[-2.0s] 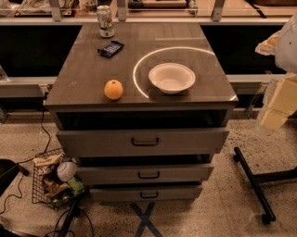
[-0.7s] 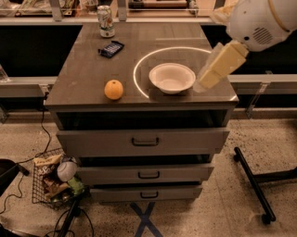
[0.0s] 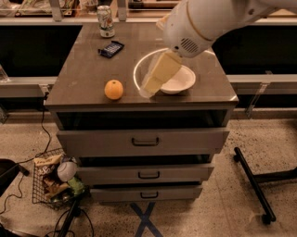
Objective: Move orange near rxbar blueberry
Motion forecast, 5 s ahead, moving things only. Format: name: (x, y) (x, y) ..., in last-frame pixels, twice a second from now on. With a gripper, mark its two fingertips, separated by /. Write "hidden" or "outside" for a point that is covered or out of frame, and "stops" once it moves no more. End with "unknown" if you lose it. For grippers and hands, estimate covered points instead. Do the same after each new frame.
robot gripper: (144, 94)/(157, 24) (130, 98)/(141, 27) (120, 102)/(129, 35) (113, 107)/(120, 46) (106, 112)/(110, 56) (108, 115)/(112, 64) (109, 117)/(115, 68) (106, 110)/(110, 77) (105, 106)/(107, 83) (104, 102)/(106, 84) (102, 100)/(104, 81)

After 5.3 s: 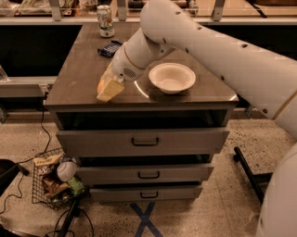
orange: (107, 87) (111, 74) (121, 62) (128, 42) (132, 32) (130, 34) (129, 36) (130, 38) (134, 44) (134, 48) (133, 50)
robot gripper: (101, 98)/(103, 80) (104, 84)/(107, 66) (114, 68)/(119, 54) (120, 47)/(126, 35) (123, 37)/(129, 25) (120, 38)/(128, 27) (119, 39)/(129, 29) (120, 41)/(131, 31) (124, 47)/(135, 37) (125, 51)/(137, 42) (124, 54)/(135, 44)

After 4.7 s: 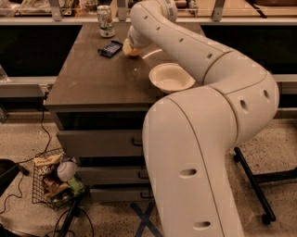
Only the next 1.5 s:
robot gripper: (126, 53)/(137, 44) (124, 54)/(135, 44) (124, 55)/(135, 44) (116, 57)/(140, 41)

